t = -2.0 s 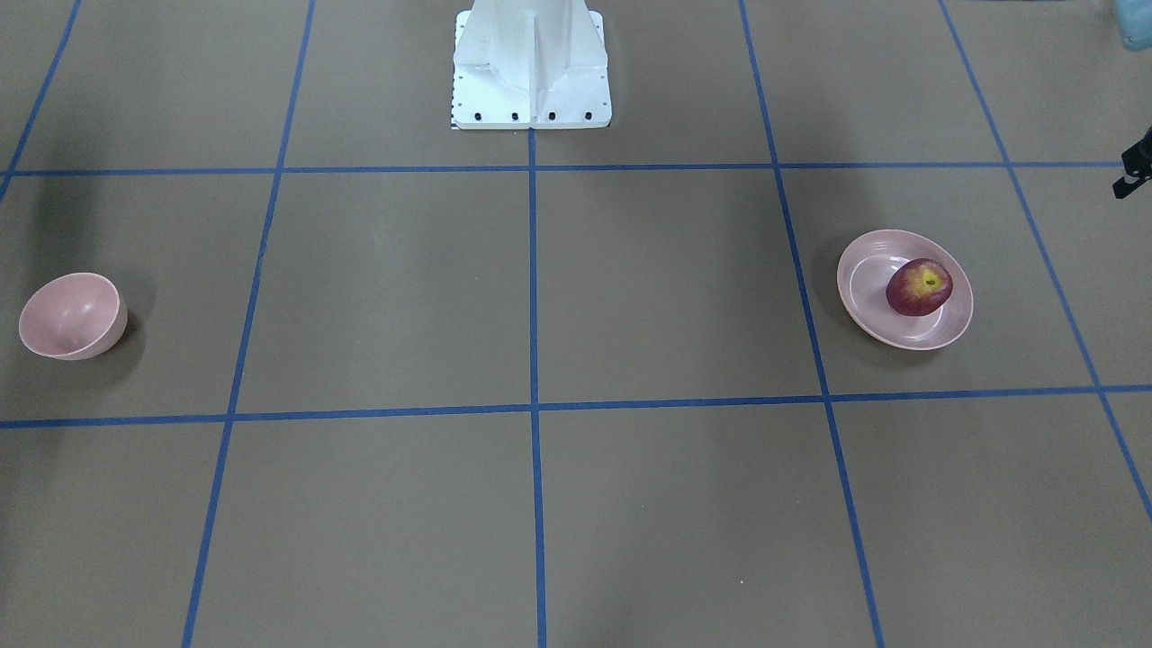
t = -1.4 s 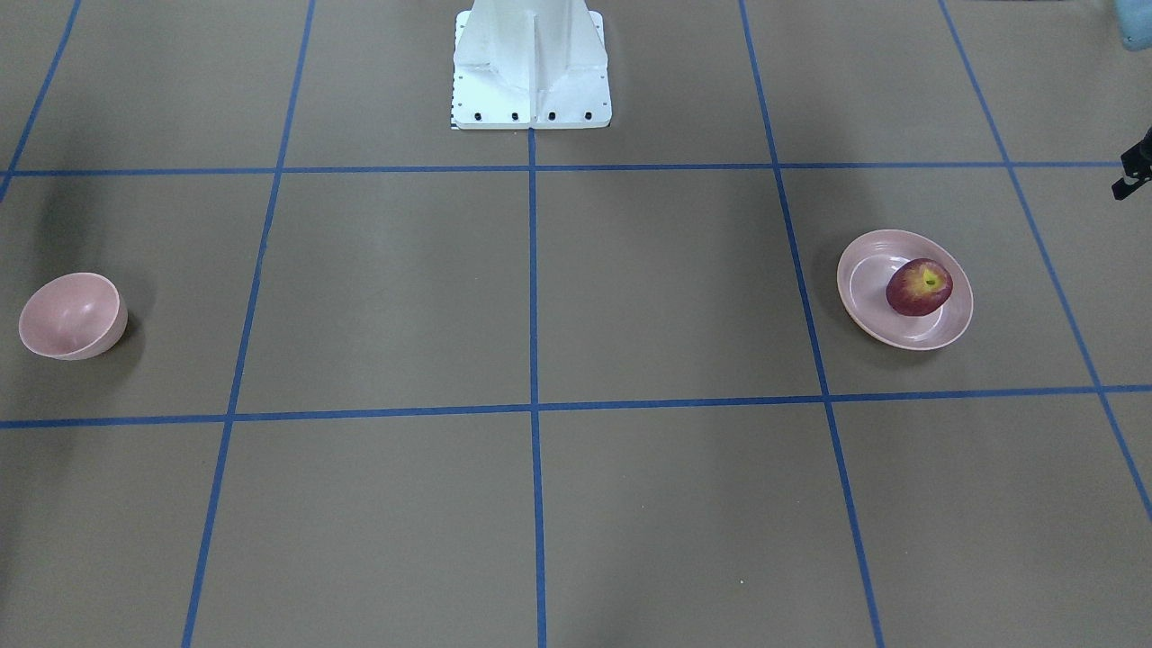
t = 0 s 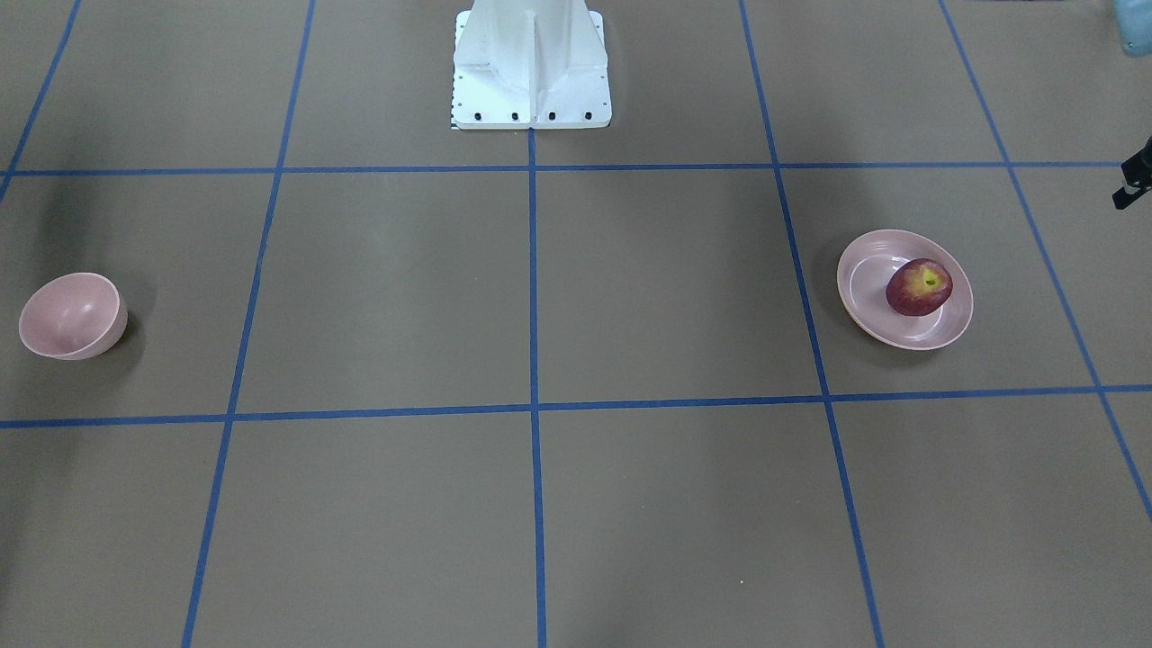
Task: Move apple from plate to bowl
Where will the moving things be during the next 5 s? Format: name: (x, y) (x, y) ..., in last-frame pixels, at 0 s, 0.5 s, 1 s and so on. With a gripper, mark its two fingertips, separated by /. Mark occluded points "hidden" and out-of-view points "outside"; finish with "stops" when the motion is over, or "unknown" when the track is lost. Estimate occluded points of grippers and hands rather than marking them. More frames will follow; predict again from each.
small pink bowl: (74, 315) (74, 315) (74, 315) (74, 315) (74, 315) (74, 315) (75, 315) (79, 315) (83, 315) (219, 318) (347, 321)
robot's left gripper: outside/(1139, 203) outside/(1141, 200) outside/(1146, 200) outside/(1144, 201) outside/(1144, 204) outside/(1145, 208) outside/(1145, 208) outside/(1145, 208) outside/(1144, 208) outside/(1112, 216) (1047, 244)/(981, 236)
robot's right gripper: outside outside outside outside outside (58, 289)/outside (70, 315)/(2, 331) (65, 328)/(30, 336) (51, 330)/(48, 330) (138, 333)/(135, 333) (339, 326)/(336, 326)

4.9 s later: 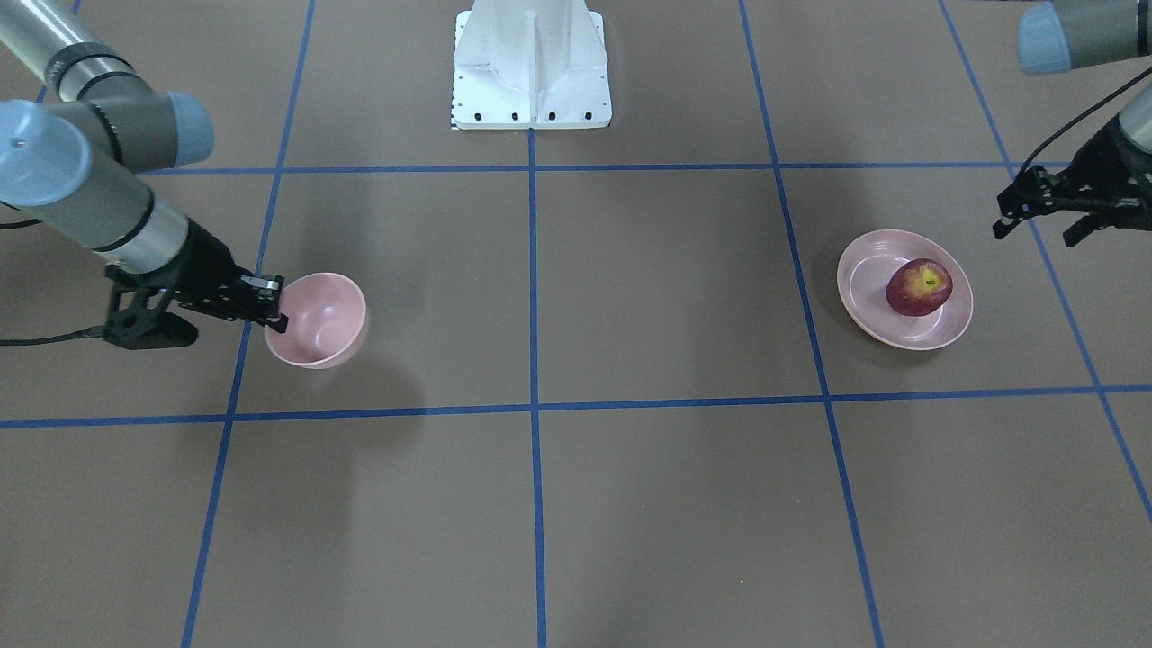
small pink bowl: (317, 320) (423, 324) (512, 326) (533, 329) stops
red apple: (920, 286) (920, 286) (920, 286) (920, 286) (920, 286) (920, 286) (918, 286) (902, 285) (842, 278) (783, 271) (664, 295)
robot's left gripper: (1081, 242)/(1012, 233) (1016, 249)/(950, 241) (1011, 249)/(945, 242) (1009, 253)/(943, 245) (988, 276)/(922, 271) (976, 294)/(911, 290) (960, 289)/(898, 286) (949, 287)/(893, 284) (920, 268)/(870, 263) (829, 266)/(778, 265) (666, 271)/(612, 275)
robot's right gripper: (284, 328)/(282, 328) (424, 320)/(422, 320) (480, 326)/(477, 325) (500, 327)/(496, 327) (523, 329)/(470, 323) (522, 330)/(462, 322) (521, 331)/(461, 323) (519, 331)/(459, 323) (507, 334)/(446, 326) (379, 327)/(316, 321) (202, 325)/(139, 329)

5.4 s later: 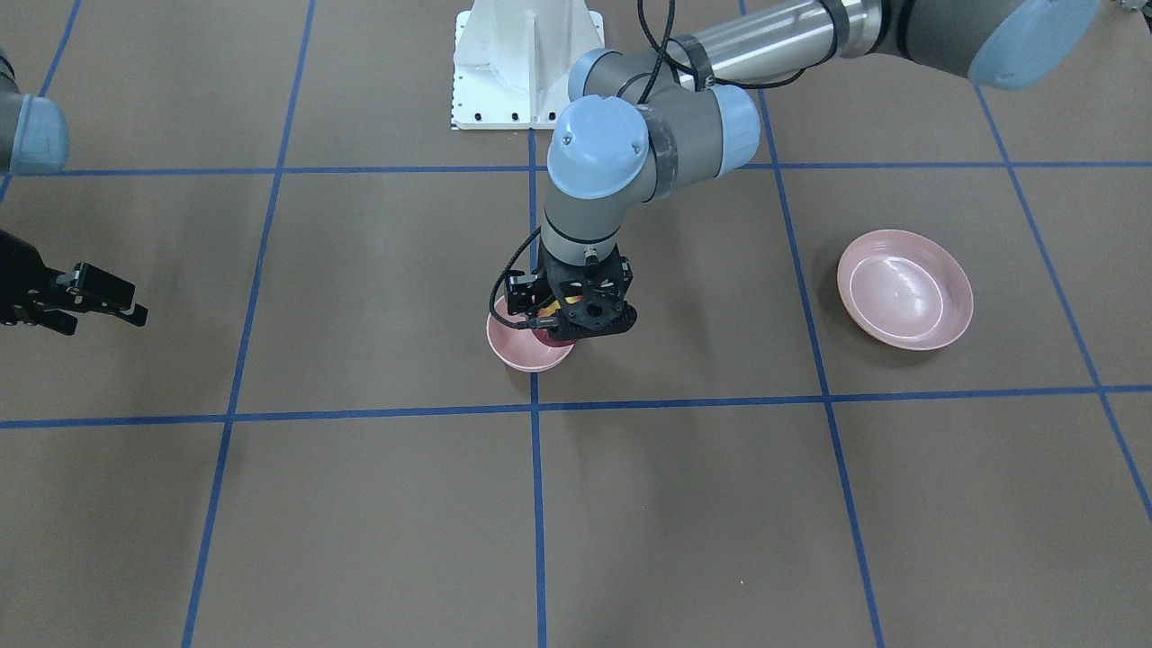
red apple: (554, 320) (538, 325) (531, 328) stops
robot's left gripper: (593, 307)/(537, 313) (565, 316)/(510, 322) (559, 318)/(505, 322) (562, 317)/(501, 321) (588, 305)/(521, 308) (800, 259)/(730, 251) (1061, 256)/(983, 240) outside/(1118, 219) outside/(1144, 203) outside outside
robot's right gripper: (145, 320)/(80, 328) (137, 319)/(71, 328) (137, 318)/(71, 327) (137, 319)/(72, 328) (129, 320)/(63, 329) (30, 330)/outside outside outside outside outside outside

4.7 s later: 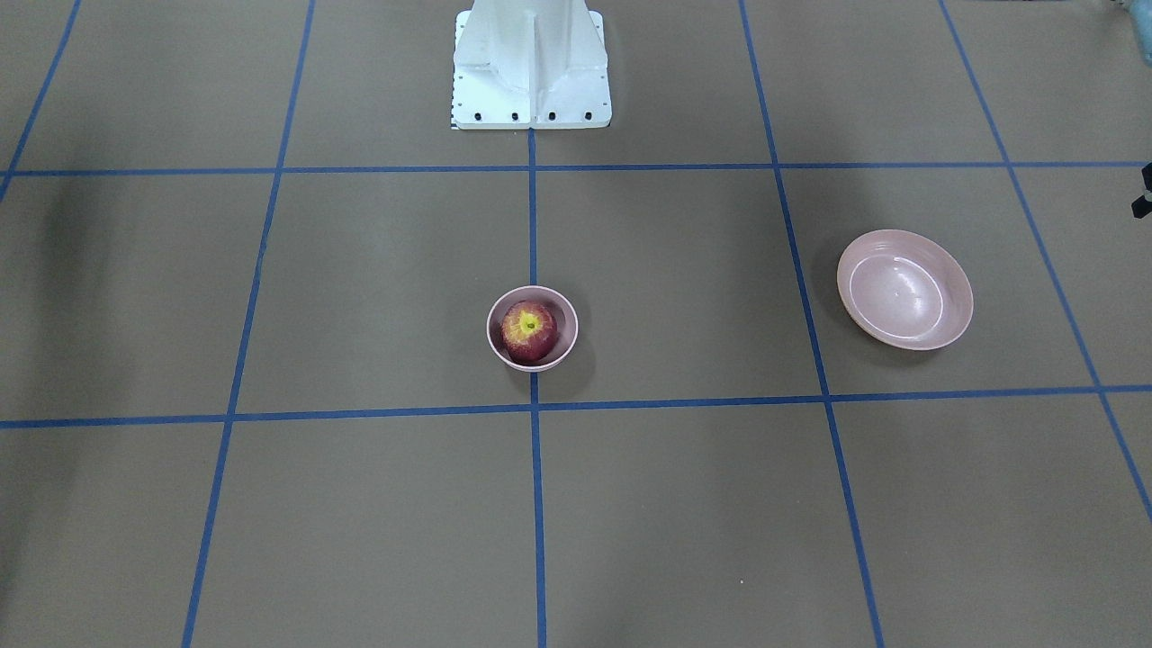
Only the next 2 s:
robot's left gripper: outside outside outside outside/(1150, 168) outside/(1143, 167)

